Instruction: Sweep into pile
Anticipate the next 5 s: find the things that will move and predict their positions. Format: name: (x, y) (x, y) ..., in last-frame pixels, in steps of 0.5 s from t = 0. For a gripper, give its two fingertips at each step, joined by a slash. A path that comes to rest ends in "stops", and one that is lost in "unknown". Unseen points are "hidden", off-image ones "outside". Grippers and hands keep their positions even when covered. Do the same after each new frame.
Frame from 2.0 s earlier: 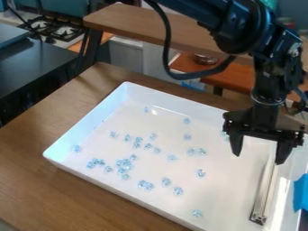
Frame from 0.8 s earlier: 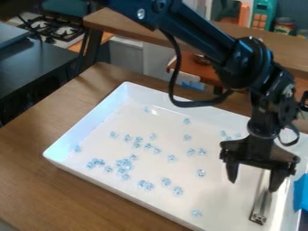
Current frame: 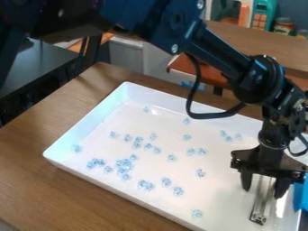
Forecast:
silver metal bar: (266, 186) (262, 185) (240, 178) (197, 162) (163, 152) (132, 143) (151, 141) (171, 138) (192, 146) (212, 171) (232, 196)
small blue beads: (151, 158) (151, 158) (150, 158) (148, 157) (142, 156) (130, 152) (126, 151) (122, 150) (119, 150) stops
black robot gripper: (247, 191)/(277, 198) (251, 192)/(271, 196) (230, 182)/(249, 187) (188, 164)/(206, 169) (154, 152)/(171, 156) (122, 141)/(138, 145) (143, 140)/(159, 144) (163, 139)/(181, 143) (183, 149)/(202, 152) (203, 175)/(222, 179) (222, 201)/(243, 205)

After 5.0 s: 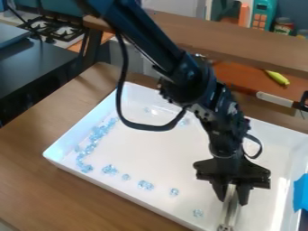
silver metal bar: (232, 196) (197, 179) (167, 167) (125, 156) (105, 150) (120, 147) (171, 138) (202, 145) (233, 152) (225, 149) (190, 139)
small blue beads: (119, 150) (119, 149) (115, 148) (109, 146) (103, 146) (102, 147) (102, 147) (102, 147) (102, 147) (100, 146) (96, 145)
black robot gripper: (222, 201)/(243, 205) (187, 183)/(207, 187) (157, 166)/(175, 172) (114, 153)/(130, 161) (94, 149)/(109, 157) (111, 144)/(128, 152) (163, 136)/(180, 143) (194, 145)/(211, 151) (225, 153)/(242, 159) (217, 150)/(233, 155) (182, 139)/(198, 144)

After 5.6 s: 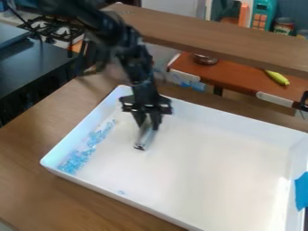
silver metal bar: (149, 127) (119, 125) (121, 129) (125, 135) (130, 149) (141, 166) (141, 168) (126, 163) (111, 159) (91, 152) (115, 150)
small blue beads: (92, 144) (88, 143) (88, 143) (88, 143) (88, 143) (88, 143) (88, 143) (87, 142) (87, 141) (85, 142) (85, 144)
black robot gripper: (141, 127)/(155, 130) (111, 127)/(127, 127) (113, 135)/(130, 132) (116, 140)/(135, 138) (121, 152)/(139, 152) (131, 169)/(150, 168) (131, 170)/(151, 171) (116, 165)/(135, 168) (101, 160)/(119, 165) (81, 150)/(98, 156) (107, 149)/(125, 155)

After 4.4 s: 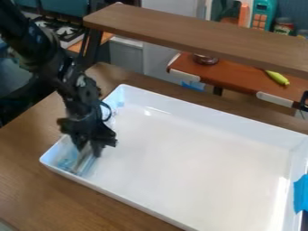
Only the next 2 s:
silver metal bar: (90, 152) (104, 150) (162, 150) (209, 163) (238, 170)
black robot gripper: (80, 150)/(97, 156) (96, 149)/(113, 155) (153, 151)/(171, 157) (199, 165)/(218, 170) (227, 173)/(247, 178)

